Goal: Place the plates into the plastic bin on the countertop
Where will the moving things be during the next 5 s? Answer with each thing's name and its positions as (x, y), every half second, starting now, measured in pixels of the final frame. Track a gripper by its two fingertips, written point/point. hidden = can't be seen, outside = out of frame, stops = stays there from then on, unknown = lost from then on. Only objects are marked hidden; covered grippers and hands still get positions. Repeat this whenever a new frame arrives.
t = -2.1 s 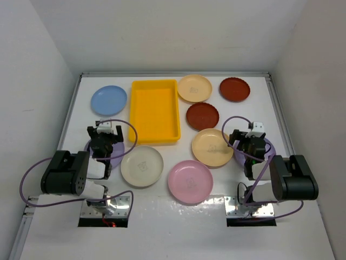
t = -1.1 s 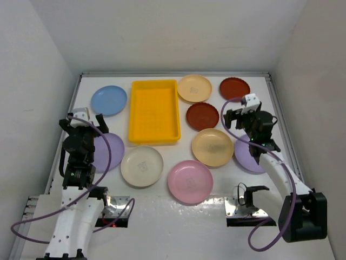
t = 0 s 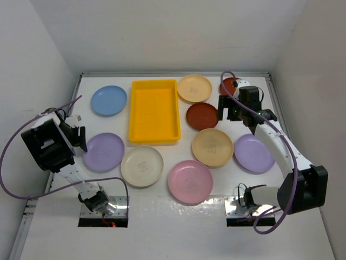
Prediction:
purple plate: (104, 152) (101, 152) (84, 127) (95, 82) (138, 100) (152, 110) (152, 112) stops
tan plate: (212, 147) (212, 147) (212, 147) (212, 147) (212, 147) (212, 147) (210, 147) (207, 145) (202, 113) (180, 97) (157, 100)
robot's left gripper: (75, 153)/(87, 150) (84, 155)/(84, 155) (66, 130)/(66, 130) (82, 77)/(82, 77) (135, 98)/(135, 98) (135, 105)/(137, 106) (135, 105)/(139, 106) (123, 98)/(128, 99) (124, 112)/(125, 113) (128, 106)/(129, 107) (126, 100)/(129, 101)
robot's right gripper: (218, 113)/(236, 113) (213, 111)/(231, 110) (214, 119)/(231, 121) (215, 120)/(232, 121) (217, 131)/(234, 129) (218, 137)/(231, 135) (220, 140)/(226, 139) (225, 139)/(225, 139) (228, 110)/(228, 110) (191, 92)/(191, 92) (176, 99)/(176, 99)

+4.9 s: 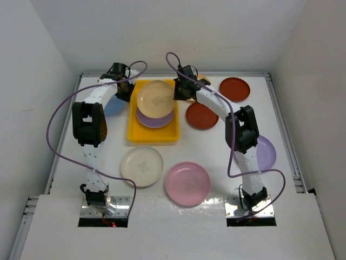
tan plate: (157, 99) (156, 106) (155, 111) stops
blue plate: (109, 100) (109, 100) (109, 100) (109, 100) (111, 100) (109, 75) (132, 84) (151, 105) (155, 110) stops
robot's left gripper: (127, 100)/(129, 101) (122, 99)/(127, 101) (114, 98)/(121, 100) (87, 100)/(97, 98) (98, 101)/(98, 101) (83, 78)/(83, 78) (127, 78)/(127, 78) (135, 100)/(136, 100) (134, 101)/(140, 103) (119, 105)/(127, 109) (109, 127)/(118, 131)
robot's right gripper: (176, 97)/(176, 97) (174, 103)/(175, 103) (170, 104)/(175, 104) (164, 97)/(171, 95) (177, 104)/(185, 102) (196, 112)/(204, 112) (201, 115)/(209, 114) (205, 118)/(214, 118) (202, 124)/(218, 123) (201, 176)/(215, 171) (200, 175)/(200, 175)

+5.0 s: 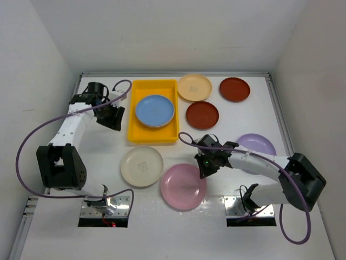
pink plate: (184, 187) (145, 117) (149, 107) (152, 107) (156, 109) (157, 109) (157, 109) (157, 109) hidden (157, 109) (157, 109)
cream plate: (142, 166) (142, 166) (142, 166) (142, 166) (142, 166) (142, 166) (135, 173) (140, 166) (154, 116) (155, 106) (156, 108)
robot's left gripper: (111, 125)/(120, 129) (99, 130)/(108, 132) (95, 131)/(105, 132) (96, 132)/(106, 133) (98, 133)/(107, 134) (114, 139)/(124, 145) (121, 160)/(125, 165) (133, 149)/(133, 149) (146, 104)/(146, 104) (140, 94)/(140, 94) (136, 103)/(141, 104)
robot's right gripper: (202, 176)/(202, 176) (168, 112)/(168, 112) (168, 106)/(168, 106) (171, 109)/(171, 109) (172, 109)/(176, 111) (169, 106)/(183, 108) (174, 108)/(189, 108) (201, 119)/(215, 121) (207, 114)/(221, 119) (209, 106)/(223, 110) (217, 110)/(231, 117)

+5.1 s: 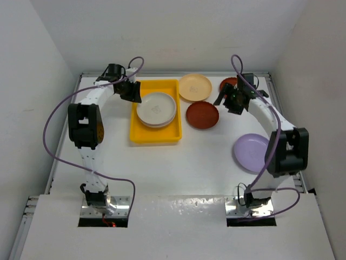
tan plate: (195, 87) (195, 87) (195, 81) (201, 57) (157, 94) (156, 106) stops
purple plate: (255, 153) (255, 153) (255, 153) (255, 153) (255, 153) (255, 153) (255, 153) (255, 153) (253, 146) (224, 120) (161, 91)
robot's left gripper: (134, 99)/(141, 101) (126, 88)/(135, 91) (120, 84)/(129, 88) (113, 85)/(122, 88) (108, 87)/(118, 89) (110, 88)/(119, 90) (109, 88)/(118, 89) (109, 86)/(118, 87) (107, 84)/(116, 85) (102, 84)/(112, 85) (95, 89)/(105, 91)
robot's right gripper: (216, 104)/(228, 110) (209, 91)/(216, 97) (210, 92)/(210, 92) (219, 60)/(219, 60) (177, 96)/(177, 96) (171, 100)/(178, 99) (208, 101)/(223, 106) (262, 161)/(270, 178) (261, 164)/(261, 164) (261, 109)/(261, 109) (178, 86)/(178, 86)

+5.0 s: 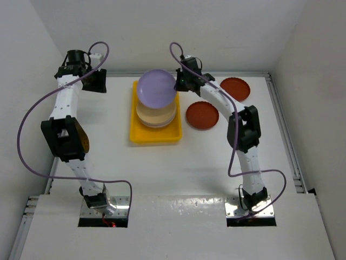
purple plate: (157, 89) (156, 99) (156, 105) stops
dark red plate: (202, 115) (202, 115) (202, 115) (202, 115) (204, 115) (184, 74) (172, 87) (159, 102) (156, 107) stops
robot's left gripper: (95, 89)/(105, 91) (91, 92)/(102, 93) (93, 93)/(103, 94) (98, 92)/(107, 93) (100, 94)/(110, 95) (100, 94)/(110, 95) (99, 97)/(108, 98) (99, 97)/(109, 99) (106, 128)/(114, 129) (101, 125)/(110, 127) (100, 125)/(109, 127)
robot's right gripper: (178, 87)/(178, 87) (173, 96)/(177, 96) (175, 96)/(186, 96) (217, 114)/(225, 118) (219, 121)/(219, 121) (205, 80)/(205, 80) (172, 95)/(172, 95) (169, 100)/(174, 100) (193, 87)/(204, 90) (243, 97)/(249, 105) (245, 100)/(246, 102)

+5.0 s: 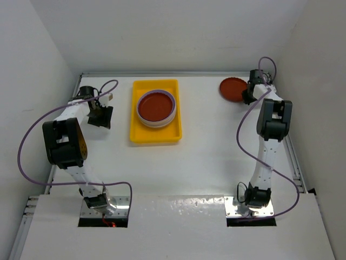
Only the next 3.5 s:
dark red plate: (235, 89) (230, 93) (177, 71) (159, 98) (156, 105) stops
robot's left gripper: (100, 125)/(109, 127) (100, 125)/(109, 127) (100, 118)/(109, 120) (100, 118)/(109, 120) (101, 118)/(110, 120) (102, 119)/(111, 121) (110, 125)/(118, 127) (92, 147)/(102, 150)
robot's right gripper: (245, 100)/(246, 102) (241, 102)/(241, 102) (193, 75)/(193, 75) (176, 97)/(176, 97) (170, 100)/(175, 100) (177, 97)/(195, 96) (229, 143)/(245, 153) (226, 151)/(242, 162)

